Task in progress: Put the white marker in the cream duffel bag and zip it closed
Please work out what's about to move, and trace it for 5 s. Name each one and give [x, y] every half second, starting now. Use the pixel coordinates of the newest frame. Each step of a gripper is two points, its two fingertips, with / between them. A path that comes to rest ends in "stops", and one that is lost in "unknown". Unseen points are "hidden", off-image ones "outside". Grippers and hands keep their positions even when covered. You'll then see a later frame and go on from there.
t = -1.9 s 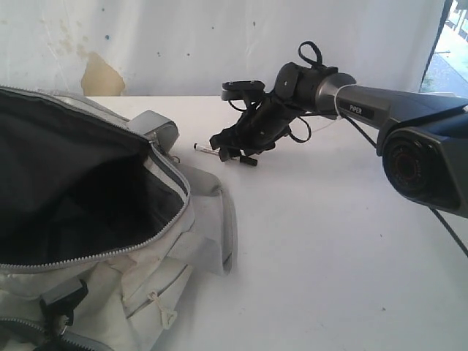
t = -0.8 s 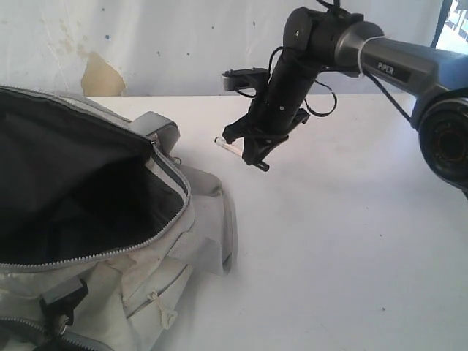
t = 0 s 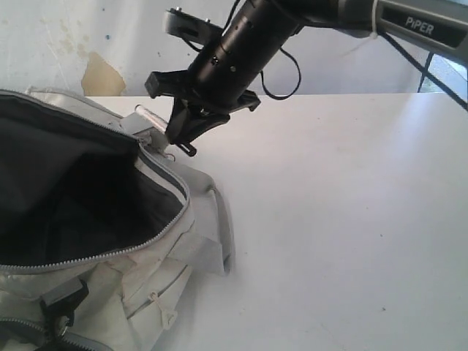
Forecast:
white marker with black cap: [165, 130] [121, 156] hidden hidden hidden hidden hidden hidden hidden hidden hidden
cream duffel bag: [99, 219] [99, 218] [99, 219] [101, 222] [102, 224] [103, 224] [103, 224] stops
robot's left gripper: outside outside outside [53, 135]/[91, 142] [54, 123]/[104, 114] [50, 122]/[101, 110] [56, 128]/[103, 113] [70, 146]/[113, 131] [99, 145]/[101, 144] [90, 126]/[92, 125] [92, 130]/[93, 129]
robot's right gripper: [169, 139]/[179, 139] [102, 182]/[113, 179] [114, 186]/[154, 172] [183, 144]/[212, 139] [186, 142]/[215, 138] [201, 136]/[229, 133] [228, 127]/[255, 126] [226, 147]/[253, 146] [208, 138]/[235, 142] [179, 134]/[203, 143] [170, 153]/[190, 163]

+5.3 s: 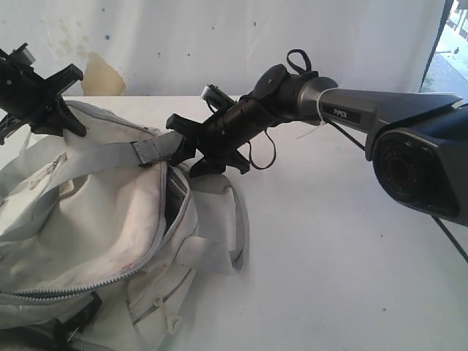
robot's left gripper: [92, 131]/[94, 130] [92, 131]/[94, 130] [92, 132]/[94, 131] [93, 133]/[94, 131] [93, 133]/[94, 132] [91, 129]/[92, 127] [91, 115]/[92, 114] [77, 107]/[102, 84] [67, 67]/[97, 47] [119, 70]/[139, 77] [147, 69]/[163, 89]
robot's right gripper: [170, 163]/[189, 174] [167, 147]/[185, 161] [168, 153]/[184, 170] [164, 161]/[175, 175] [170, 166]/[170, 167] [182, 148]/[183, 148] [177, 156]/[178, 156] [185, 148]/[186, 148] [186, 148]/[187, 148] [186, 151]/[187, 151] [186, 155]/[187, 155]

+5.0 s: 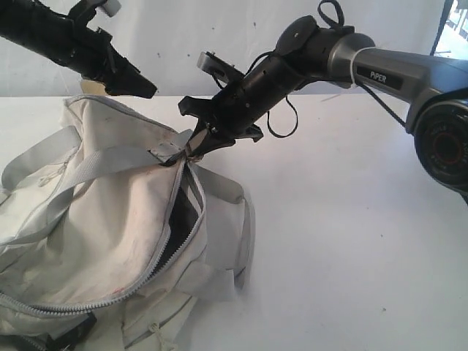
cream duffel bag: [109, 227] [109, 227] [109, 228] [109, 228] [108, 227] [106, 220] [100, 216] [93, 211] [87, 210] [83, 213] [81, 213]
robot's left gripper: [147, 69]/[163, 89] [176, 106]/[190, 127] [169, 103]/[183, 129] [169, 136]/[175, 140] [153, 104]/[161, 104] [131, 93]/[140, 90] [107, 75]/[114, 66] [77, 70]/[83, 60] [42, 73]/[47, 63] [38, 77]/[44, 67] [41, 79]/[47, 69]
robot's right gripper: [186, 155]/[187, 155] [186, 155]/[187, 155] [190, 157]/[191, 156] [191, 156]/[191, 156] [191, 143]/[191, 143] [187, 145]/[188, 145] [207, 139]/[207, 139] [209, 125]/[210, 125] [174, 146]/[175, 146] [161, 167]/[162, 166] [159, 194]/[160, 194]

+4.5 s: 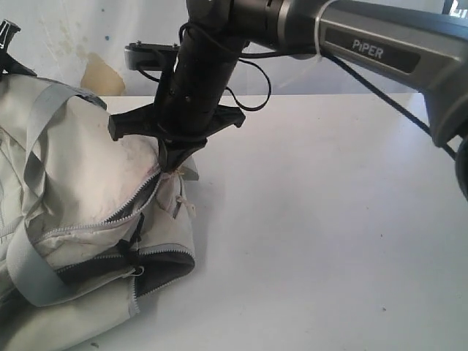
robot's left gripper: [39, 77]/[44, 67] [41, 79]/[47, 69] [43, 72]/[50, 64] [29, 52]/[49, 38] [15, 29]/[40, 12] [9, 22]/[38, 21] [31, 47]/[60, 42] [69, 114]/[74, 114] [34, 155]/[40, 155] [29, 190]/[35, 190] [30, 191]/[35, 191]
robot's right gripper: [162, 170]/[162, 169] [159, 196]/[160, 195] [141, 212]/[181, 203] [131, 187]/[182, 184] [174, 154]/[218, 157] [179, 143]/[216, 152] [199, 122]/[229, 136] [195, 124]/[224, 140] [160, 156]/[187, 163] [144, 152]/[167, 154] [140, 163]/[172, 166]

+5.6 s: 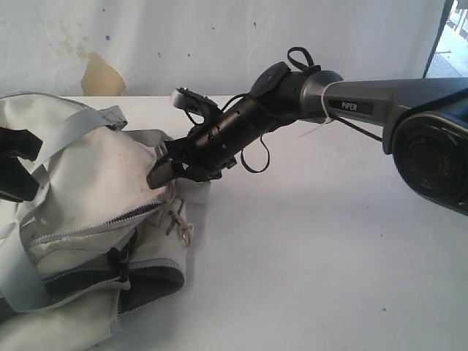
cream duffel bag: [83, 219] [81, 211] [80, 210] [80, 211] [81, 211] [82, 212] [82, 217] [80, 220] [85, 221] [90, 221] [95, 219]
robot's left gripper: [30, 190]/[36, 189] [90, 191]/[97, 186] [132, 171]/[157, 149] [156, 178]/[184, 158] [164, 165]/[185, 148] [185, 165]/[185, 164] [174, 162]/[174, 162] [136, 165]/[136, 165] [101, 180]/[101, 180] [78, 208]/[79, 208] [10, 218]/[11, 218]
robot's right gripper: [147, 187]/[176, 188] [140, 133]/[143, 136] [141, 131]/[144, 134] [141, 131]/[144, 134] [142, 130]/[145, 133] [142, 136]/[145, 139] [144, 148]/[147, 151] [140, 152]/[143, 155] [157, 163]/[161, 164] [165, 166]/[168, 167] [180, 157]/[183, 158]

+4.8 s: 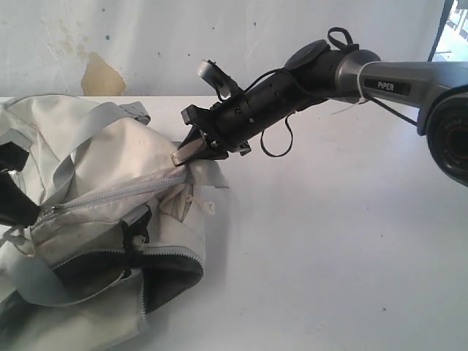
robot's left gripper: [36, 217]/[36, 217] [1, 219]/[3, 219] [10, 181]/[47, 171] [20, 142]/[20, 142] [7, 121]/[7, 121] outside outside outside outside outside outside
robot's right gripper: [175, 161]/[178, 162] [179, 156]/[182, 157] [171, 142]/[200, 153] [250, 158]/[260, 157] [318, 139]/[318, 139] [387, 153]/[387, 153] [439, 172]/[439, 172] outside outside outside outside

